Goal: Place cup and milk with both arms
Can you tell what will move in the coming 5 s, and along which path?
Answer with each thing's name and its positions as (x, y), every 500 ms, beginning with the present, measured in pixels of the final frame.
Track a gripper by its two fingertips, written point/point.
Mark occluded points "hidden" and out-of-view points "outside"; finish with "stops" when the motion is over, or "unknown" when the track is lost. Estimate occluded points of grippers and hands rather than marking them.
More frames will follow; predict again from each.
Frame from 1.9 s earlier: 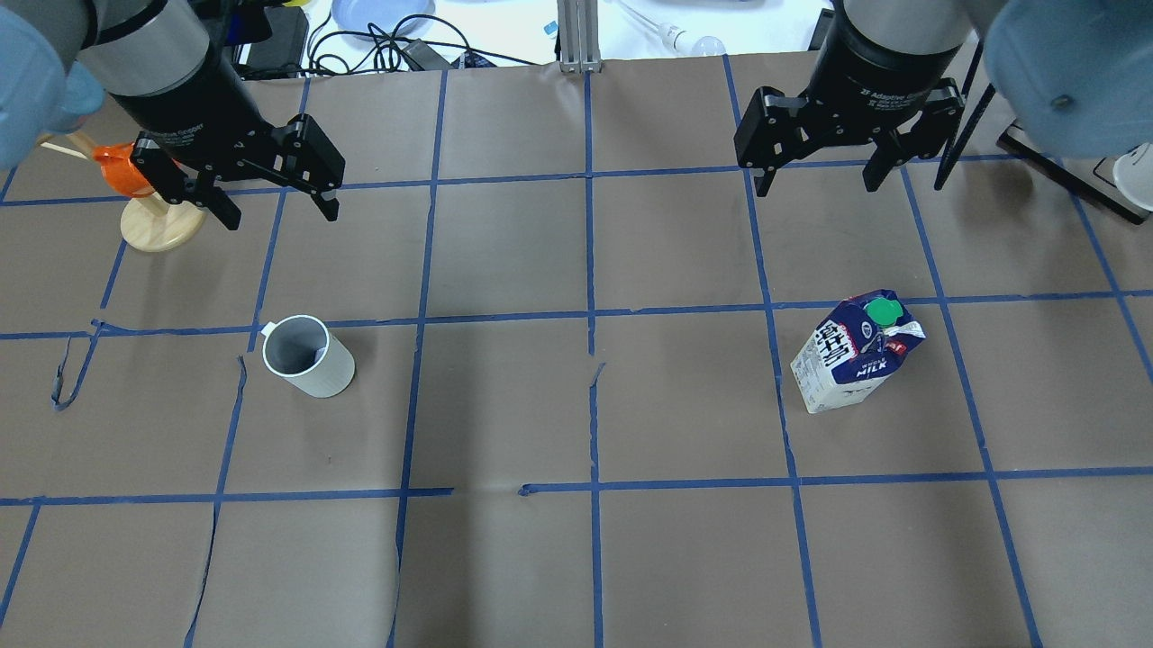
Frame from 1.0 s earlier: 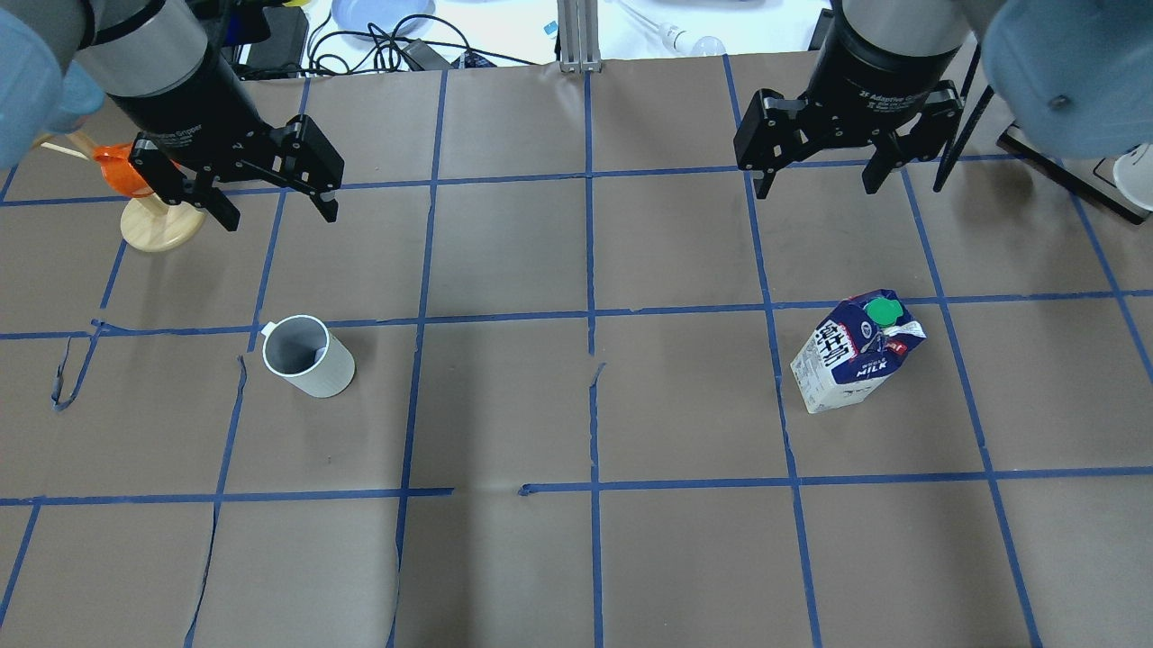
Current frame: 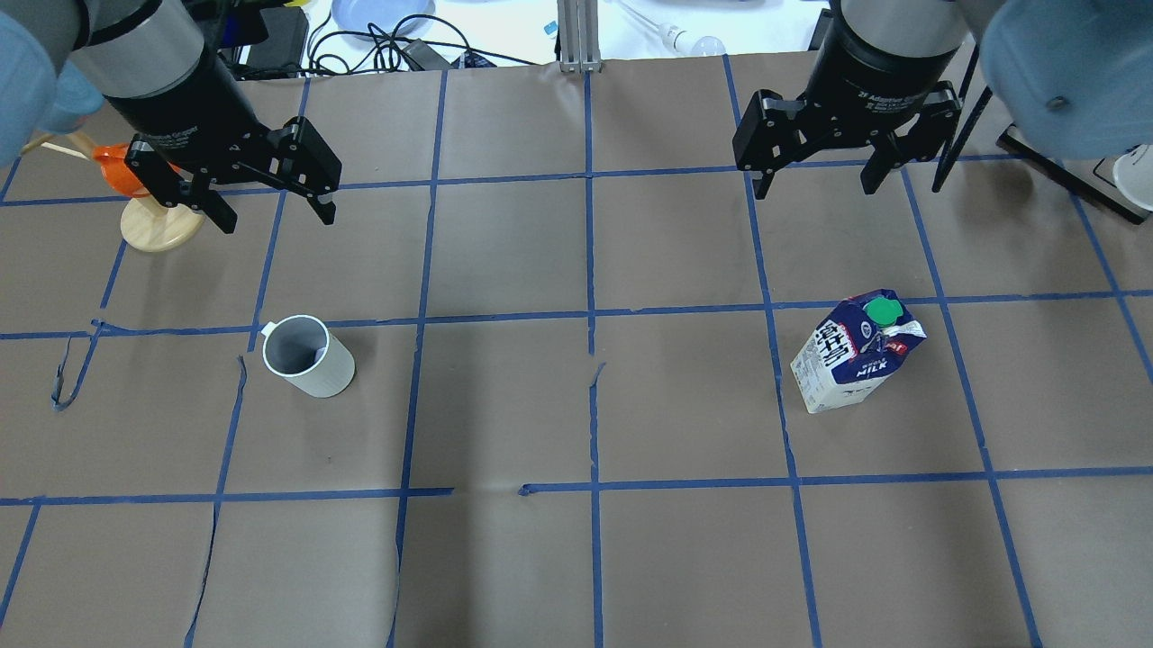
white mug: (308, 356) (308, 356) (308, 356) (308, 356) (308, 356) (309, 348) (321, 310) (368, 230) (437, 224) (511, 235) (582, 247)
robot's left gripper: (237, 227)/(327, 217) (226, 227)/(317, 217) (178, 271)/(259, 249) (212, 338)/(280, 315) (232, 356)/(297, 333) (256, 362)/(298, 346) (278, 322)/(281, 321) (327, 234)/(330, 233) (438, 217)/(441, 215) (523, 237)/(526, 235) (558, 254)/(562, 252)

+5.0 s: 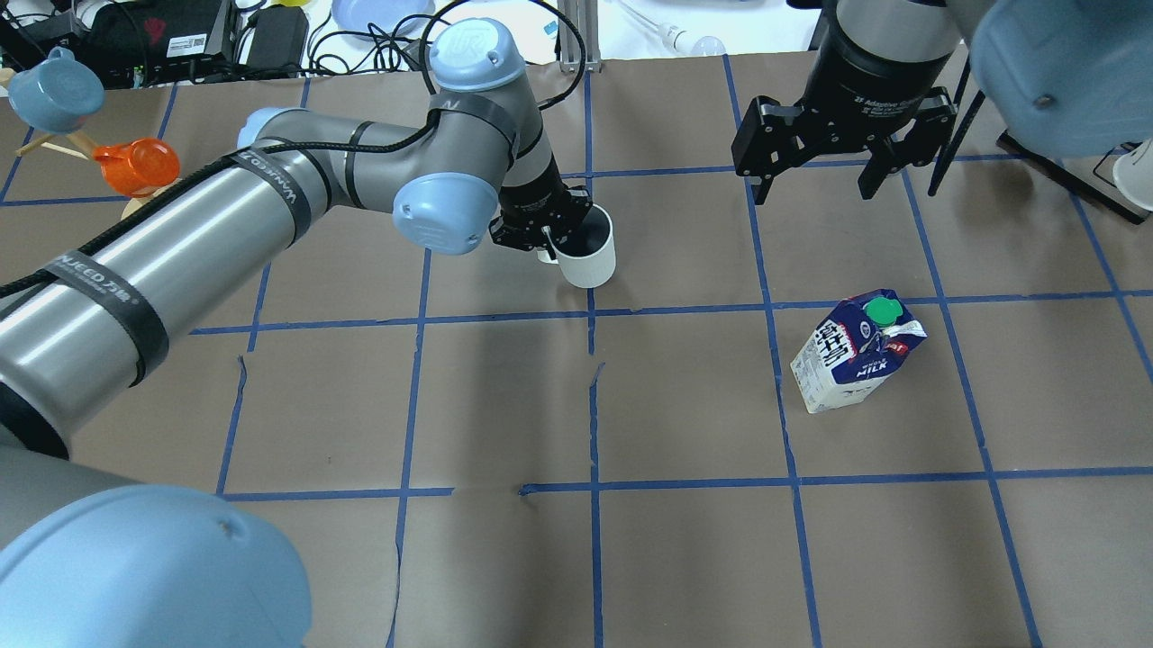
blue and white milk carton: (854, 351) (854, 351) (854, 351) (854, 351) (853, 347) (844, 320) (835, 292) (770, 267) (700, 241) (659, 227) (659, 227)
robot's left gripper: (558, 254)/(561, 252) (542, 254)/(572, 241) (463, 211)/(529, 187) (388, 164)/(460, 142) (337, 170)/(411, 144) (325, 179)/(401, 156) (310, 176)/(385, 154) (289, 176)/(365, 155) (257, 189)/(339, 175) (255, 209)/(338, 196) (252, 215)/(337, 202)
robot's right gripper: (760, 194)/(859, 190) (768, 197)/(867, 191) (831, 256)/(921, 240) (857, 317)/(937, 304) (846, 341)/(916, 331) (865, 325)/(897, 321) (849, 279)/(881, 277) (730, 211)/(761, 214) (668, 204)/(697, 207) (654, 207)/(685, 209) (652, 167)/(729, 171)

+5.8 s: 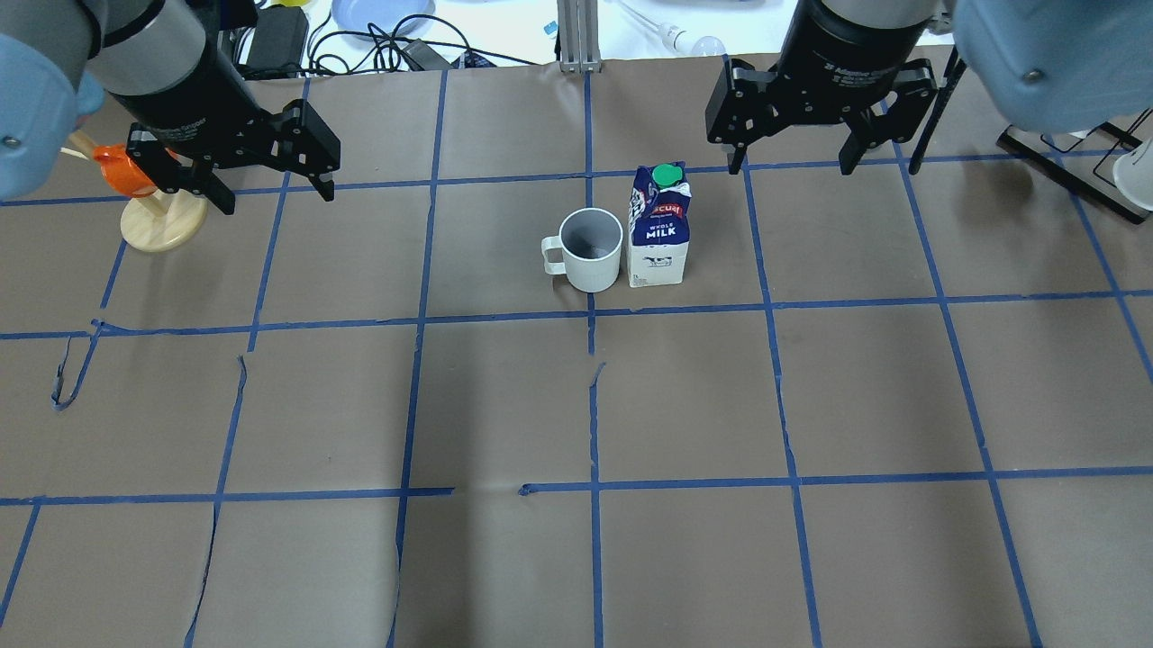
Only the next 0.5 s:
robot's right gripper: (736, 163)/(839, 164) (762, 175)/(864, 169)

